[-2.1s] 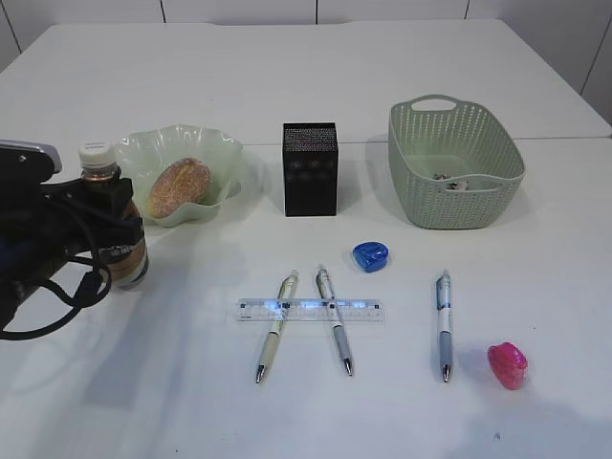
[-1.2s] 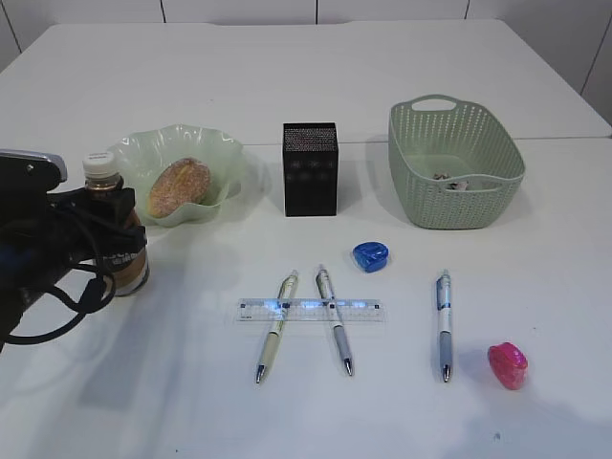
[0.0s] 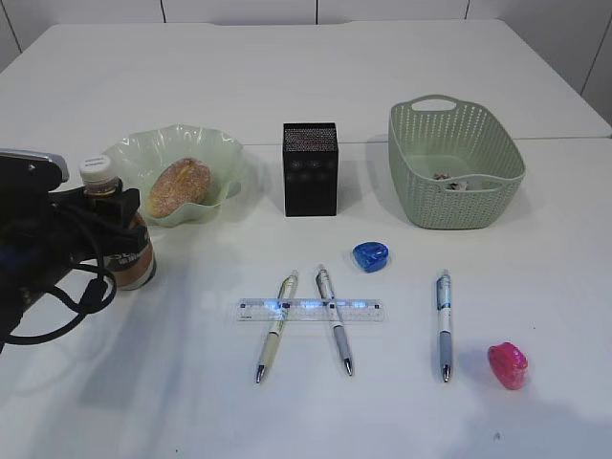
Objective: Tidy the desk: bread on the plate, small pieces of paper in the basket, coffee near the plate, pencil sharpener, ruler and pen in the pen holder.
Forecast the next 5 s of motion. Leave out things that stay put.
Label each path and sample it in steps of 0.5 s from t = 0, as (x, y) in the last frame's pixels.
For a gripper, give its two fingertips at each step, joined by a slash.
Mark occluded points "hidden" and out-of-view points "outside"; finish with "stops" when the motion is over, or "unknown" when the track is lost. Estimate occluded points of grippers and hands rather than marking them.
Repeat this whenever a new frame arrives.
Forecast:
robot's left gripper: (106, 194)/(137, 197) (102, 188)/(141, 192) (95, 187)/(146, 192) (57, 102)/(116, 106) (32, 58)/(94, 64) (9, 108)/(72, 115) outside/(49, 271) outside/(11, 436) outside outside outside
robot's right gripper: outside outside outside outside outside outside outside outside outside outside (581, 317)/outside

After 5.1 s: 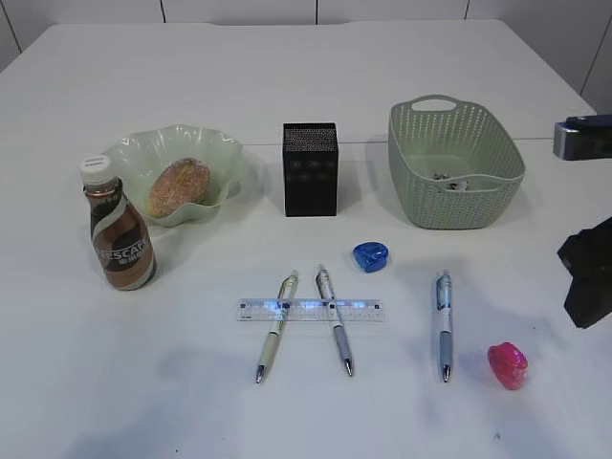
pink pencil sharpener: (508, 365) (508, 365) (508, 365) (508, 365) (508, 365) (508, 365) (508, 365) (508, 365) (510, 365) (482, 304) (445, 223)
robot's right gripper: (577, 320)/outside (533, 320)/(578, 303) (523, 328)/(566, 310) (513, 320)/(555, 303) (503, 340)/(543, 323) (496, 361)/(535, 344) (488, 358)/(526, 342) (486, 377)/(524, 360) (495, 375)/(518, 364) (502, 371)/(519, 363) (485, 328)/(503, 322)

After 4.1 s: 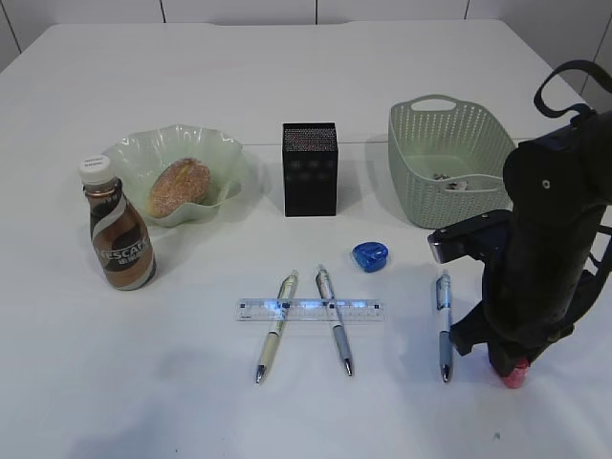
pink pencil sharpener: (511, 365) (473, 284) (436, 204) (398, 123) (339, 102) (318, 105) (309, 115) (302, 123) (302, 123) (302, 126) hidden
robot's right gripper: (498, 373)/(518, 364) (506, 376)/(523, 368) (466, 294)/(483, 289) (392, 126)/(408, 123) (341, 102)/(356, 98) (308, 99)/(323, 96) (303, 120)/(317, 116) (300, 122)/(313, 118) (300, 126)/(314, 122) (302, 129)/(315, 124) (298, 133)/(320, 124)

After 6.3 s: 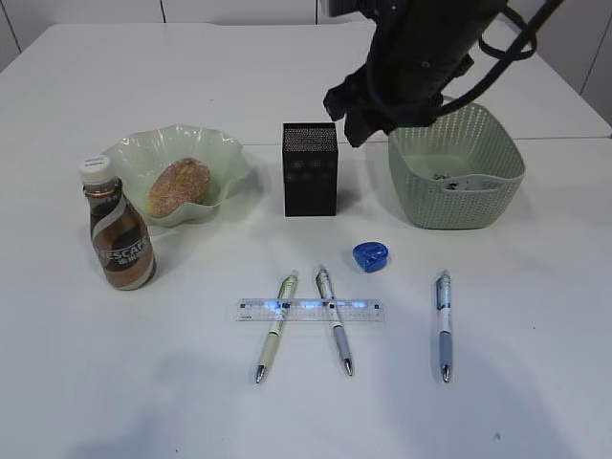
robot's right gripper: (350, 134)/(380, 123) (394, 194)/(424, 180) (380, 254)/(422, 233) (362, 250)/(403, 230) (352, 257)/(391, 239) (370, 257)/(410, 240) (362, 261)/(402, 247) (352, 260)/(392, 245) (350, 266)/(390, 251) (347, 260)/(386, 246) (348, 269)/(386, 254)

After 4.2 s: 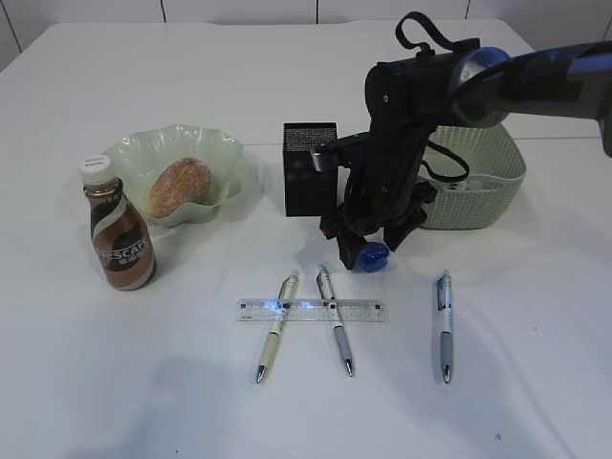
blue pencil sharpener: (371, 256) (371, 257) (371, 257) (365, 232) (356, 190) (333, 139) (316, 113) (311, 112) (308, 118) (306, 124) (305, 129)
robot's right gripper: (348, 262)/(387, 247) (348, 270)/(387, 255) (351, 267)/(383, 255) (354, 265)/(379, 255) (344, 209)/(369, 201) (321, 147)/(347, 141) (302, 105)/(329, 100) (295, 104)/(321, 99) (296, 127)/(320, 122) (294, 122)/(319, 117) (290, 122)/(315, 118)

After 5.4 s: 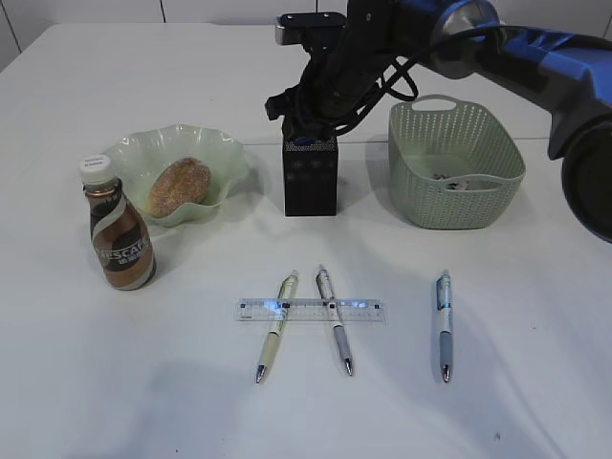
robot's right gripper: (291, 132)/(317, 128) (288, 132)/(318, 127) (288, 101)/(319, 96) (302, 82)/(336, 78) (309, 62)/(346, 59) (354, 134)/(391, 128) (391, 168)/(427, 155) (409, 175)/(420, 144) (403, 179)/(398, 142) (361, 217)/(355, 181) (314, 258)/(308, 223)

